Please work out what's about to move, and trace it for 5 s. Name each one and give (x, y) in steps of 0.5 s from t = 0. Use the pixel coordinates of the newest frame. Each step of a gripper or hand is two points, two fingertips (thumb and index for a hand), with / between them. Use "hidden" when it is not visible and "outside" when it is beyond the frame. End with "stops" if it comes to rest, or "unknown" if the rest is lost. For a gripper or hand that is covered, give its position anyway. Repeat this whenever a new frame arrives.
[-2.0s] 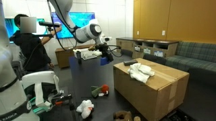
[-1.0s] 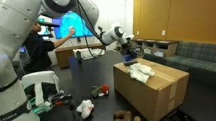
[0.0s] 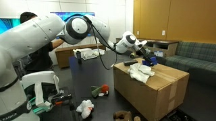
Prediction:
dark grey block eraser: (130, 63) (130, 63) (130, 63) (130, 63) (128, 64) (126, 64) (123, 62) (120, 60) (112, 61) (98, 67) (83, 75)
hand on the left: outside outside outside outside (64, 31)/(66, 33) (63, 31)/(65, 32) (56, 26)/(59, 28) (49, 22)/(52, 23) (43, 23)/(46, 24) (39, 33)/(42, 34) (35, 42)/(38, 44)
hand on the right: (52, 66)/(53, 68) (52, 66)/(54, 68) (53, 65)/(54, 67) (53, 65)/(54, 67) (53, 65)/(54, 67) (53, 65)/(54, 67) (53, 65)/(55, 67) (53, 65)/(55, 67) (52, 65)/(54, 67) (49, 65)/(51, 68) (45, 66)/(47, 68)
gripper: (154, 66)/(153, 66) (154, 62)/(153, 61) (149, 58)/(146, 57) (138, 61)/(134, 60) (135, 64)/(130, 62) (130, 67)/(125, 64) (127, 65)/(124, 64) (125, 63)/(121, 62) (118, 59)/(115, 59) (103, 61)/(101, 60) (85, 78)/(85, 76)

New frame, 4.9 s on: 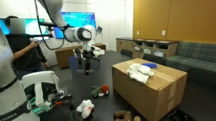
dark grey block eraser: (85, 72) (74, 90) (80, 90) (87, 91) (93, 97) (95, 100) stops
hand on the left: (36, 41)/(38, 43) (38, 44)/(41, 45) (47, 46)/(49, 47) (52, 47)/(55, 49) (52, 47)/(54, 47) (52, 45)/(54, 45) (53, 43)/(55, 42) (54, 43)/(56, 41) (55, 45)/(58, 44) (57, 47)/(60, 45) (58, 48)/(60, 45)
hand on the right: (46, 66)/(48, 68) (41, 66)/(43, 68) (42, 66)/(44, 69) outside (42, 67)/(44, 70) (42, 67)/(44, 69) (42, 67)/(44, 69) (42, 67)/(43, 69) outside outside outside
gripper: (88, 75)/(87, 73) (76, 93)/(77, 90) (82, 94)/(82, 91) (89, 93)/(88, 90) (95, 96)/(95, 94) (97, 96)/(97, 92) (94, 91)/(92, 87) (95, 86)/(93, 82) (98, 84)/(96, 80) (98, 87)/(97, 82) (102, 87)/(101, 82)

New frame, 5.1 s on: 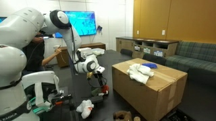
red and green plush vegetable: (100, 90) (101, 91) (101, 91) (100, 91) (97, 88) (94, 79) (98, 69) (106, 62) (114, 60) (119, 63) (123, 63)
hand on the left: (58, 48)/(60, 46) (58, 49)/(61, 50) (58, 48)/(60, 49) (56, 45)/(59, 45) (52, 38)/(54, 39) (51, 32)/(54, 34) (55, 28)/(58, 29) (63, 26)/(65, 27) (70, 28)/(72, 30) (72, 31)/(74, 32) (67, 30)/(69, 31)
hand on the right: outside outside outside (44, 65)/(46, 68) (47, 65)/(49, 67) (49, 65)/(51, 67) (49, 65)/(51, 67) (49, 65)/(51, 67) (49, 65)/(50, 67) (49, 65)/(51, 67) (50, 64)/(52, 66)
gripper: (103, 88)/(102, 83) (107, 90)/(106, 85) (108, 93)/(106, 89) (107, 92)/(107, 91) (103, 89)/(103, 88) (98, 79)/(98, 79) (103, 68)/(103, 68) (112, 61)/(112, 61) (120, 60)/(119, 60) (127, 64)/(126, 64) (132, 64)/(131, 64)

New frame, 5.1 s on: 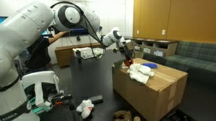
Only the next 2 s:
hand on the left: (66, 30)/(69, 31) (52, 26)/(55, 28) (40, 12)/(43, 14) (26, 7)/(29, 9) (15, 3)/(18, 4)
gripper: (132, 64)/(131, 63) (130, 58)/(128, 57) (122, 51)/(120, 51) (104, 46)/(101, 48) (82, 39)/(81, 43)

